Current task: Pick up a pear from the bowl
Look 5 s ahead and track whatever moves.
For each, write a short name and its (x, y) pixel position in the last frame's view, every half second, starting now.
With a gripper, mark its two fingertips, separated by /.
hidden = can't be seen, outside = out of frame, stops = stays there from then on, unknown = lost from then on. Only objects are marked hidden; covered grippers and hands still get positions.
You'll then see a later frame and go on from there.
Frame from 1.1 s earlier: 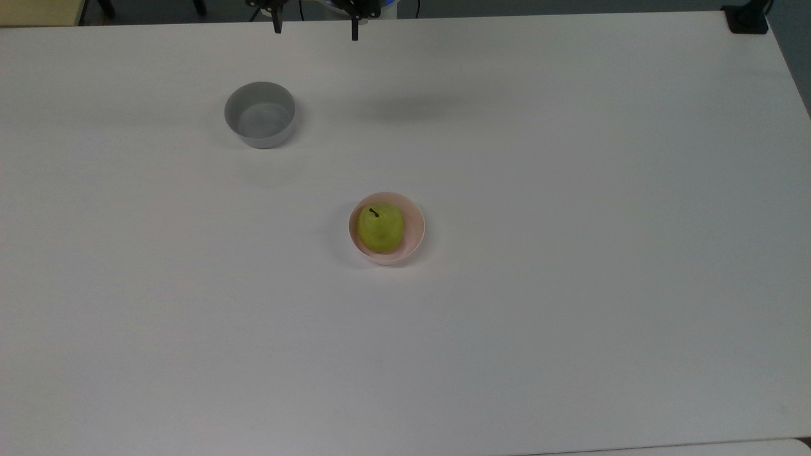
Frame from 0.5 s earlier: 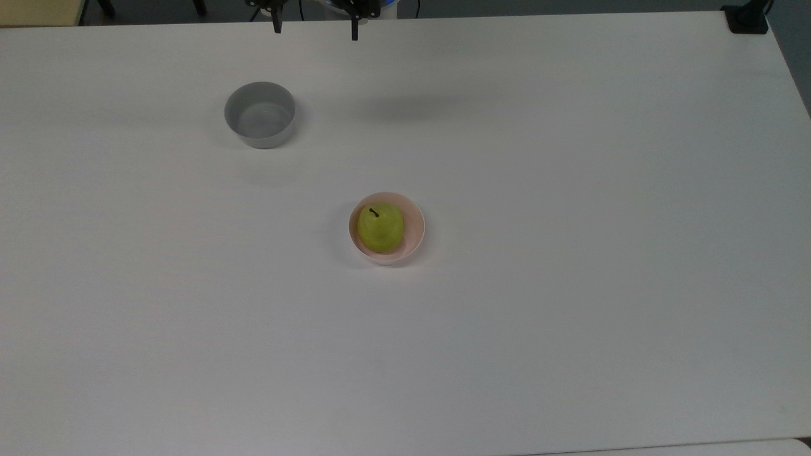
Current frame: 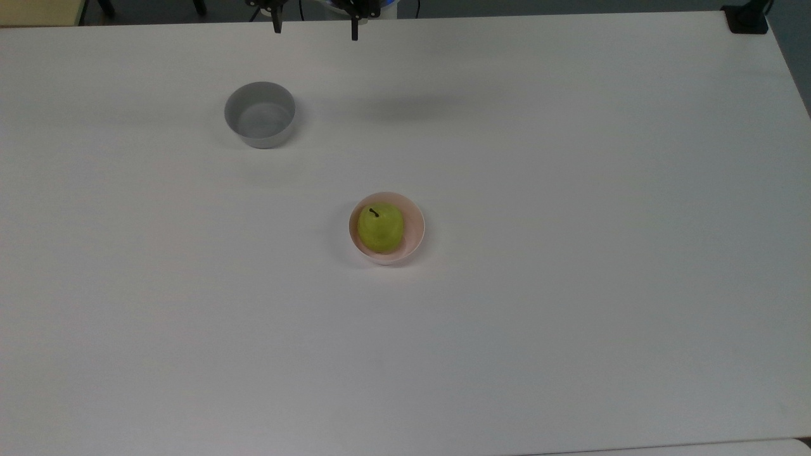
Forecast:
green pear: (380, 227) (380, 227) (380, 227) (380, 227) (380, 227) (380, 227) (380, 227) (380, 227) (380, 226) (379, 220) (356, 199)
gripper: (284, 30)/(352, 36) (283, 40)/(352, 47) (302, 97)/(369, 100) (331, 154)/(393, 154) (356, 201)/(412, 198) (358, 215)/(407, 212) (358, 225)/(405, 222) (361, 229)/(402, 227) (361, 230)/(401, 227) (359, 219)/(402, 217) (340, 196)/(385, 195)

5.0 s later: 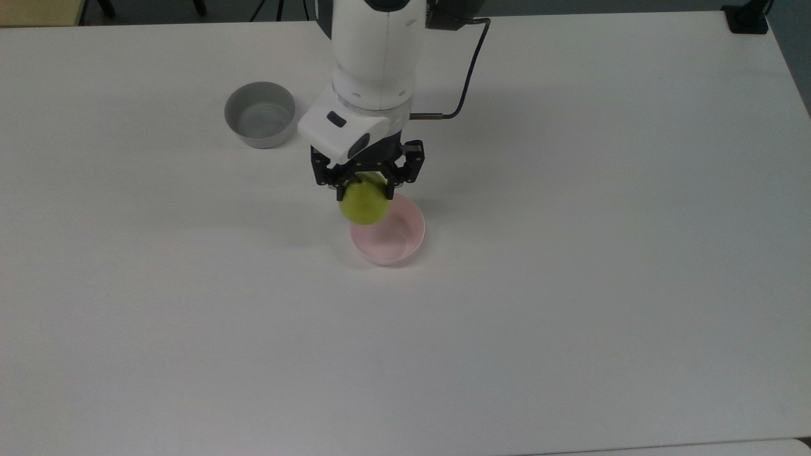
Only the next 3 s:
green pear: (364, 199) (273, 197) (245, 227) (238, 245) stops
gripper: (343, 196)/(388, 195) (251, 193)/(297, 196) (221, 223)/(265, 227) (218, 240)/(259, 245) (205, 237)/(263, 243) (236, 179)/(301, 186) (296, 92)/(365, 99)

